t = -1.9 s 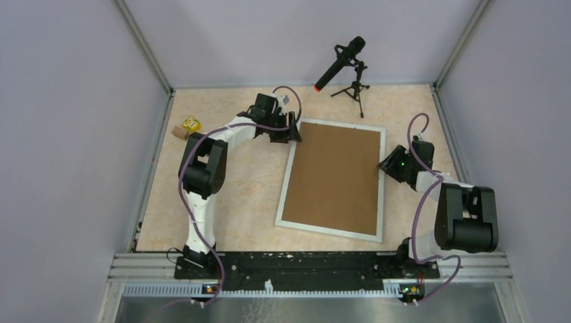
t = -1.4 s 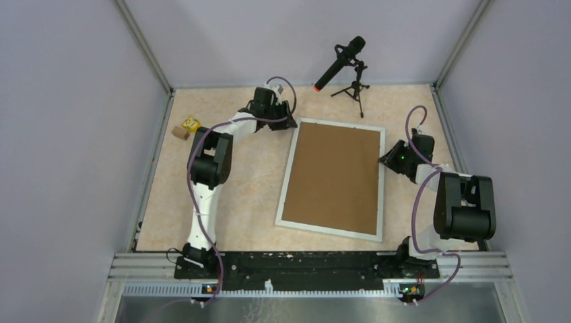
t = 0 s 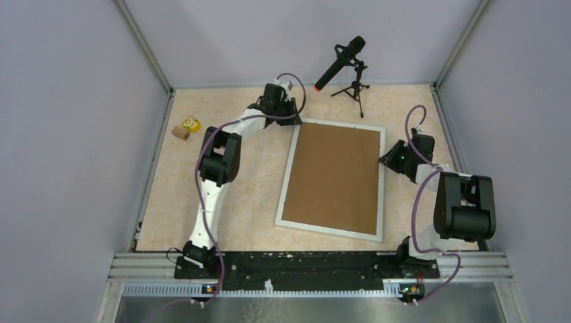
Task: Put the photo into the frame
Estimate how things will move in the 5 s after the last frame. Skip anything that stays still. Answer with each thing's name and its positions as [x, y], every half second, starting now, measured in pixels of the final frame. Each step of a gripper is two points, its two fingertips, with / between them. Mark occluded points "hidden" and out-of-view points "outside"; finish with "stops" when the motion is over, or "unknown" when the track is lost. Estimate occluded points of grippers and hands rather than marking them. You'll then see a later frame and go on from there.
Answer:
robot's left gripper: [296, 124]/[301, 123] [290, 127]/[298, 124] [293, 126]/[299, 124] [293, 125]/[299, 123] [292, 125]/[297, 123] [294, 124]/[298, 123] [295, 121]/[301, 120] [295, 119]/[303, 119] [294, 117]/[303, 118] [297, 111]/[305, 115] [298, 126]/[307, 128]

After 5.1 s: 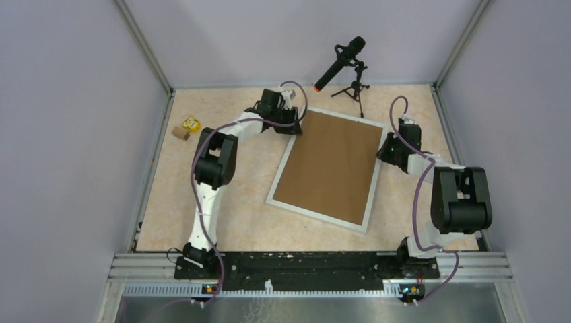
white picture frame with brown backing: [332, 167] [334, 177] [334, 186] [325, 186] stops
robot's left gripper: [294, 134]/[302, 135] [289, 158]/[293, 157] [283, 162]/[292, 158] [277, 142]/[284, 138] [276, 138]/[280, 135] [276, 136]/[280, 134] [276, 136]/[280, 134] [276, 137]/[280, 135] [278, 136]/[281, 134] stops
robot's right gripper: [377, 155]/[380, 156] [376, 155]/[379, 156] [372, 158]/[375, 159] [366, 160]/[369, 161] stops

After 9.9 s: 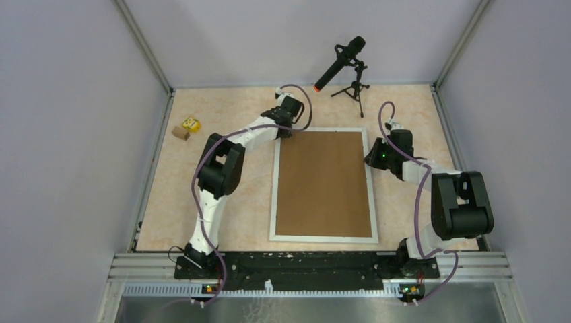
robot's left gripper: [276, 136]/[282, 136] [274, 137]/[282, 137] [297, 145]/[314, 150] [261, 169]/[275, 168] [269, 184]/[275, 183] [273, 182]/[277, 181] [272, 182]/[278, 181] [273, 182]/[278, 181] [274, 183]/[279, 181] [275, 183]/[279, 182] [271, 174]/[286, 175]

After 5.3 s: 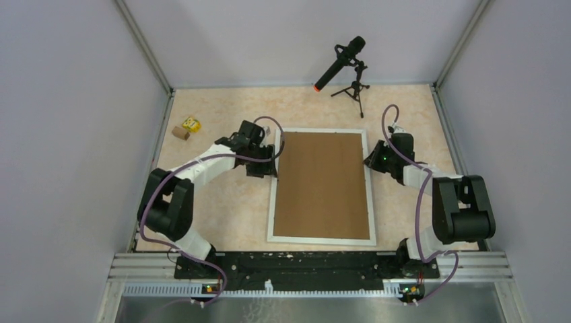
white picture frame with brown backing: [321, 186] [326, 185] [326, 180] [327, 175] stops
robot's left gripper: [265, 176]/[277, 176] [278, 185]/[282, 184] [263, 182]/[277, 180] [264, 198]/[270, 198] [266, 200]/[272, 200] [269, 200]/[273, 200] [271, 200]/[275, 200] [269, 201]/[275, 201] [270, 201]/[275, 202] [268, 199]/[275, 202] [273, 182]/[291, 188]
robot's right gripper: [365, 162]/[368, 163] [368, 162]/[372, 164] [358, 166]/[375, 172] [367, 177]/[374, 180] stops

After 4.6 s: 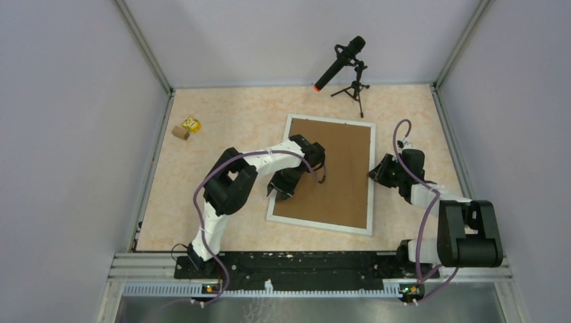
white picture frame with brown backing: [326, 173] [326, 173] [325, 174] [324, 175] [321, 173] [323, 173] [328, 173] [320, 179] [309, 177] stops
robot's left gripper: [267, 197]/[275, 201] [270, 188]/[291, 190] [281, 225]/[295, 215] [256, 196]/[268, 185] [245, 185]/[265, 174] [260, 196]/[279, 189] [264, 184]/[283, 177] [256, 162]/[276, 158] [235, 158]/[249, 154] [239, 168]/[246, 165] [241, 169]/[249, 166]
robot's right gripper: [369, 174]/[372, 175] [365, 176]/[374, 180] [368, 183]/[371, 184] [354, 203]/[358, 205] [345, 145]/[371, 148] [353, 123]/[373, 126] [362, 141]/[379, 146] [367, 169]/[379, 174] [364, 168]/[370, 170] stops

